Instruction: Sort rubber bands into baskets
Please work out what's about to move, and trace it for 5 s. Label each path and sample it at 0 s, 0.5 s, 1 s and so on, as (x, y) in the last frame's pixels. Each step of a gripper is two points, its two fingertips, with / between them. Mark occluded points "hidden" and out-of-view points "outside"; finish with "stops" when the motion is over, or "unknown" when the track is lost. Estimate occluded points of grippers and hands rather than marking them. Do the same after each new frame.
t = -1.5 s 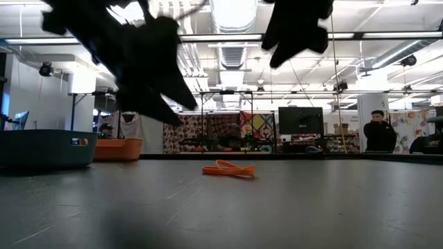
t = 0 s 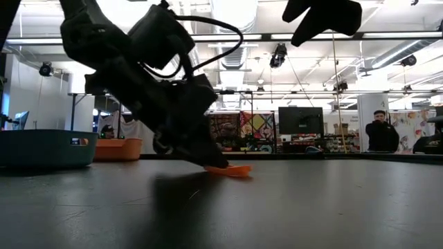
orange rubber band: (231, 168) (217, 118) (202, 68) (170, 85) (134, 118) (112, 138) hidden hidden hidden hidden hidden
left gripper: (222, 168)/(228, 165) (212, 121)/(216, 118) (201, 74)/(205, 71) (169, 89)/(173, 86) (131, 118)/(135, 117) (108, 136)/(113, 136) (106, 136)/(115, 136) (105, 136)/(117, 137) (107, 117)/(124, 117) (138, 105)/(150, 103) (176, 95)/(181, 91)
right gripper: (284, 21)/(293, 46) (288, 24)/(296, 48) (291, 27)/(299, 49) outside outside outside outside outside outside outside outside

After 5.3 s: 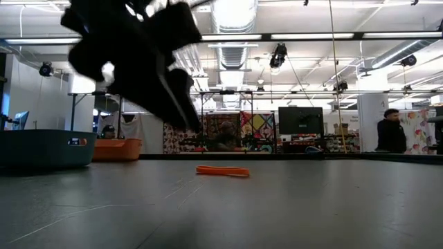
orange rubber band: (223, 171) (224, 171) (225, 168) (213, 151) (172, 128) (127, 123) (111, 136) hidden hidden hidden hidden
left gripper: (186, 131)/(199, 131) (201, 163)/(209, 160) (210, 174)/(215, 170) (198, 150)/(202, 147) (160, 122)/(163, 120) (120, 117)/(123, 116) (103, 134)/(106, 133) (101, 143)/(107, 143) (103, 138)/(113, 140) (113, 115)/(123, 117) (122, 80)/(128, 78)

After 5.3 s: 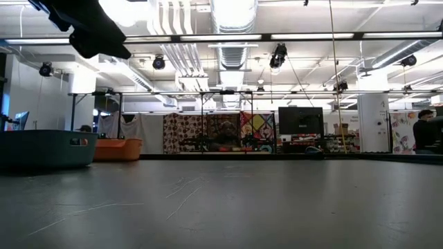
green rubber band: hidden hidden hidden hidden hidden hidden hidden hidden (207, 158) (195, 159) (209, 165)
left gripper: (127, 59)/(131, 55) (123, 61)/(126, 56) (118, 63)/(122, 59) (116, 63)/(120, 59) (115, 61)/(119, 58) (115, 61)/(118, 58) (114, 62)/(118, 59) (104, 65)/(108, 62) (83, 74)/(87, 71) (93, 73)/(98, 67) (159, 48)/(167, 33)
right gripper: outside outside outside outside outside outside outside (329, 105)/(335, 108) (193, 127)/(198, 129) (201, 139)/(206, 141) (239, 130)/(246, 132)

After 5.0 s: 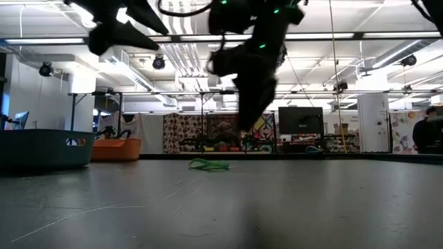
green rubber band: (209, 165) (209, 165) (209, 165) (209, 165) (210, 165) (186, 131) (114, 100) hidden hidden hidden hidden
left gripper: (159, 48)/(167, 33) (176, 95)/(188, 84) (193, 141)/(208, 134) (204, 154)/(214, 149) (215, 168)/(220, 164) (192, 133)/(196, 130) (121, 100)/(125, 98) (63, 132)/(69, 130) (49, 147)/(61, 145) (54, 121)/(67, 116) (83, 79)/(96, 72)
right gripper: (239, 130)/(246, 132) (268, 98)/(279, 114) (297, 66)/(311, 97) (289, 62)/(310, 88) (281, 57)/(308, 79) (273, 25)/(294, 47) (263, 0)/(281, 20) (261, 8)/(280, 33) (286, 45)/(308, 62) (302, 101)/(330, 104) (309, 129)/(336, 130)

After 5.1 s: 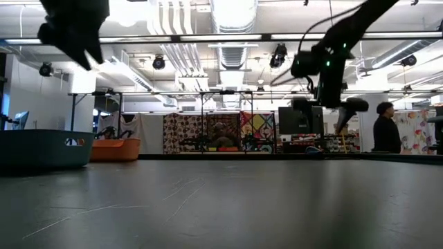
black rubber band: (339, 158) (338, 158) (337, 158) (306, 143) (254, 119) (203, 95) (147, 111) (87, 154) (40, 189) stops
left gripper: (90, 70)/(102, 63) (94, 70)/(108, 65) (98, 70)/(113, 67) (101, 66)/(114, 64) (104, 60)/(113, 57) (107, 54)/(112, 51) outside outside outside (24, 112)/(67, 120) (25, 195)/(64, 177)
right gripper: (311, 133)/(337, 134) (319, 143)/(337, 144) (328, 154)/(337, 154) (300, 141)/(305, 142) (247, 114)/(252, 116) (194, 86)/(199, 91) (134, 71)/(151, 83) (70, 63)/(105, 88) (19, 57)/(69, 91) outside outside

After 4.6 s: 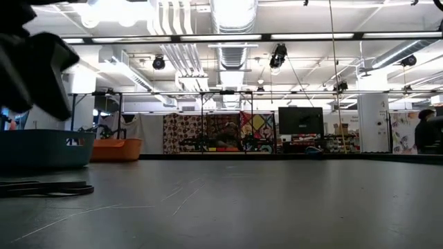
left gripper: (24, 112)/(67, 120) (27, 195)/(62, 179) (36, 194)/(53, 185) outside outside outside outside outside outside outside outside

